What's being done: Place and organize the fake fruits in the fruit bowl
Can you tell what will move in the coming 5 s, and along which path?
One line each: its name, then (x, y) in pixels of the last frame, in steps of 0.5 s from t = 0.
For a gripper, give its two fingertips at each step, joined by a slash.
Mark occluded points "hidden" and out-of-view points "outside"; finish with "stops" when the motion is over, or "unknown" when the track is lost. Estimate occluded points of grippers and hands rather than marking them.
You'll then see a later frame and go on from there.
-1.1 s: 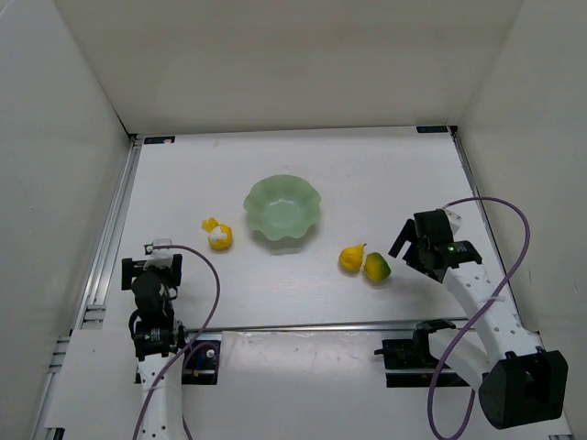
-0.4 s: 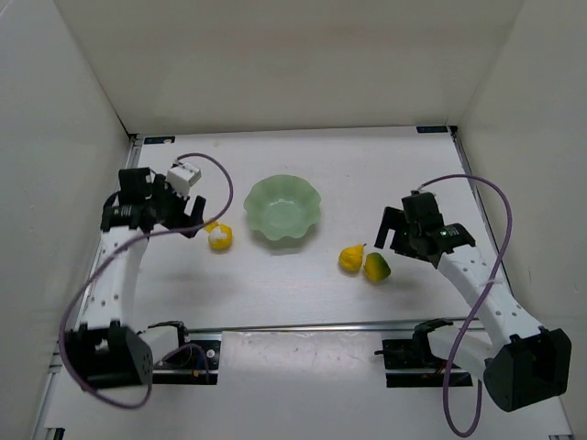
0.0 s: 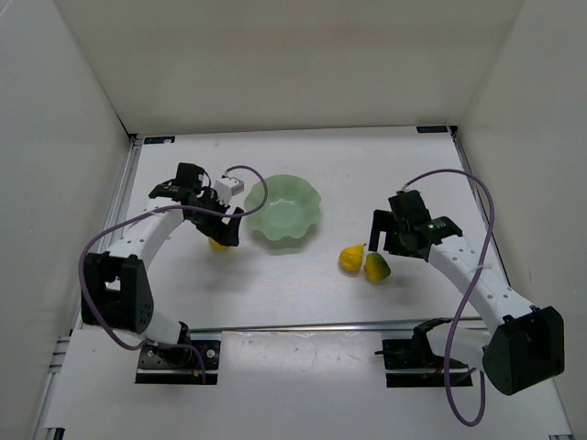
partly peeled yellow lemon: (218, 235) (218, 234) (218, 226) (255, 207) (287, 208) (285, 215) (276, 218) (271, 217) stops
green and yellow mango: (377, 267) (377, 267) (377, 267) (377, 267) (377, 268) (368, 238) (338, 198) (289, 205) stops
yellow pear: (351, 258) (351, 258) (351, 258) (351, 258) (351, 258) (351, 258) (351, 258) (351, 258) (351, 258) (342, 241) (313, 213)
robot's left gripper: (218, 229)/(238, 243) (211, 228)/(234, 240) (213, 228)/(229, 237) (261, 182)/(275, 196) (275, 193)/(293, 212) (193, 184)/(221, 197) (150, 219)/(184, 221) (158, 231)/(190, 234) (162, 231)/(193, 234) stops
robot's right gripper: (373, 246)/(406, 251) (371, 245)/(403, 249) (370, 240)/(402, 244) (363, 247)/(394, 250) (363, 265)/(393, 269) (378, 264)/(396, 267) (324, 191)/(343, 191) (308, 206)/(339, 201) (339, 255)/(370, 255) (338, 262)/(358, 264) (292, 184)/(312, 186)

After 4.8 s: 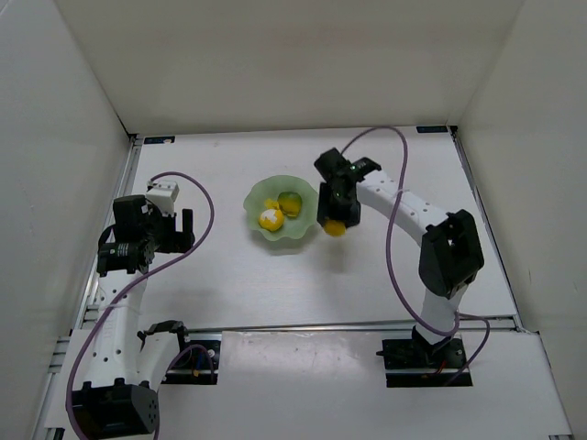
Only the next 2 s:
yellow pear: (335, 223) (288, 203) (290, 210) (293, 216) (293, 216)
robot's left gripper: (161, 234)/(193, 237) (161, 234)/(193, 238) (159, 235)/(191, 239) (152, 235)/(185, 238) (148, 236)/(181, 237)
robot's right gripper: (324, 226)/(345, 228) (274, 198)/(299, 198) (297, 190)/(329, 188) (396, 221)/(427, 234) (404, 233)/(432, 251)

